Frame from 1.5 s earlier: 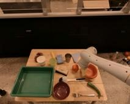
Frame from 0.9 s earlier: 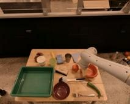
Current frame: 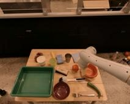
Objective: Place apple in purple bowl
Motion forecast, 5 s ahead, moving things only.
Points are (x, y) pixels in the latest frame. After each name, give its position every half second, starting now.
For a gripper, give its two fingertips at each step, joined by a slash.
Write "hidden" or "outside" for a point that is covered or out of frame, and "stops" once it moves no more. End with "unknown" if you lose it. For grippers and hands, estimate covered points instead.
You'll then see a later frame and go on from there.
red apple: (75, 68) (75, 68) (76, 68) (76, 68) (76, 68) (76, 68) (76, 68) (76, 68) (76, 68) (76, 68) (74, 63)
robot's right gripper: (83, 76)/(76, 65) (81, 75)/(75, 64) (80, 75)/(75, 64) (80, 74)/(76, 66) (80, 72)/(77, 68) (80, 69)/(79, 67) (80, 70)/(78, 66) (81, 72)/(77, 65) (82, 72)/(77, 64) (82, 74)/(76, 64) (83, 74)/(76, 63)

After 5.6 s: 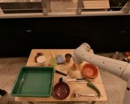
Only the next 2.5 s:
robot's right gripper: (79, 70)/(73, 59) (79, 70)/(75, 59) (79, 70)/(75, 59) (79, 70)/(75, 59) (78, 68)/(76, 63) (76, 66)/(76, 65)

